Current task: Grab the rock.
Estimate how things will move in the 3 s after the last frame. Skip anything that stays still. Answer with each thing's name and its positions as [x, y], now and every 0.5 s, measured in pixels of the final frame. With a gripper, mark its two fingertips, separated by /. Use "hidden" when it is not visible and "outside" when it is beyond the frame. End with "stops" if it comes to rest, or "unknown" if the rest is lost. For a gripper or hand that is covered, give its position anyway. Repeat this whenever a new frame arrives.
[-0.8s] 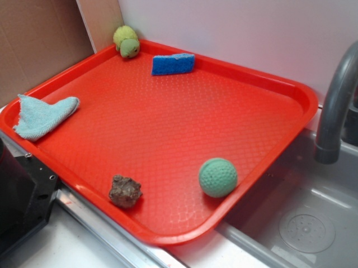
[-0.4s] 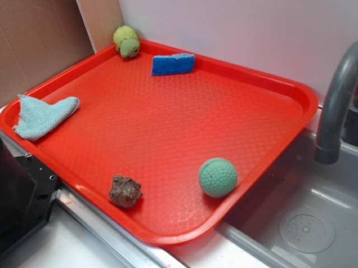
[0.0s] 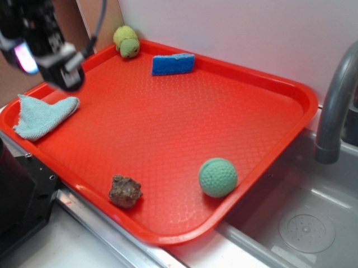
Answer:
robot's right gripper: [40, 67]/[71, 80] [52, 86]/[85, 98] [90, 114]/[124, 132] [113, 160]/[148, 178] [114, 191]/[147, 214] [137, 204]/[163, 225] [101, 122]/[114, 144]

